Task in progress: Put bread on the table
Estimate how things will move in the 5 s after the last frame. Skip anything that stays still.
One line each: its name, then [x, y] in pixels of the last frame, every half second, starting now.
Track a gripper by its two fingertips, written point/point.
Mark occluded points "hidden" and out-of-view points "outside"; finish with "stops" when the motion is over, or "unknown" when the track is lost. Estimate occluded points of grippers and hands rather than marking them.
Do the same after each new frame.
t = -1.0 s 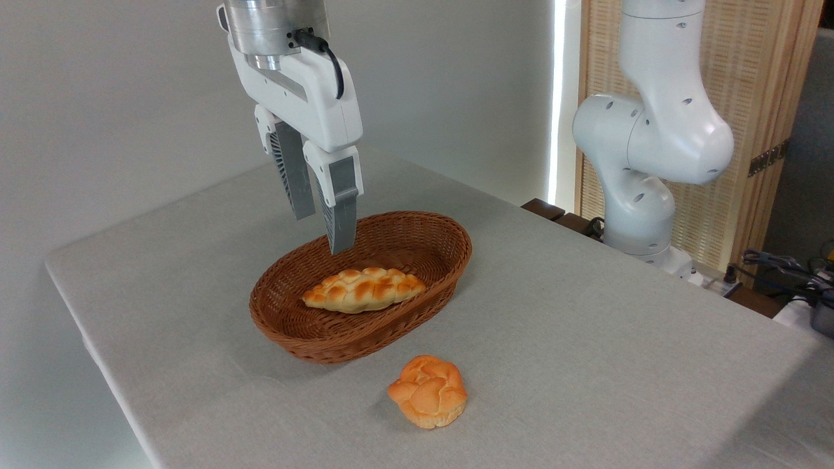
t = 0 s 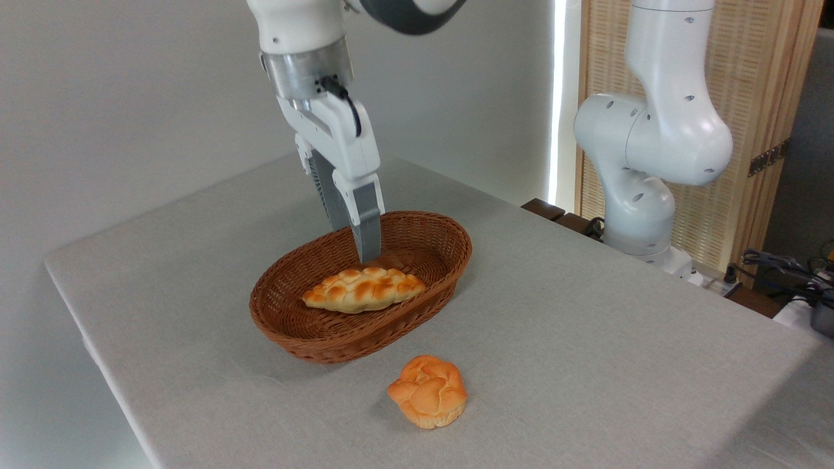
long braided bread loaf: [364, 290] [364, 292] [364, 292] [366, 292] [364, 291] [351, 285] [427, 303] [504, 320] [526, 325] [533, 338] [540, 347]
white gripper with gray fingers: [343, 233]/[370, 262] [367, 280]/[390, 310] [373, 285]/[394, 314] [376, 291]/[392, 314] [377, 290]/[384, 301] [364, 270]/[369, 276] [439, 285]/[445, 293] [514, 301]/[522, 310] [534, 308]/[542, 317] [498, 286]/[532, 314] [409, 241]/[456, 279]

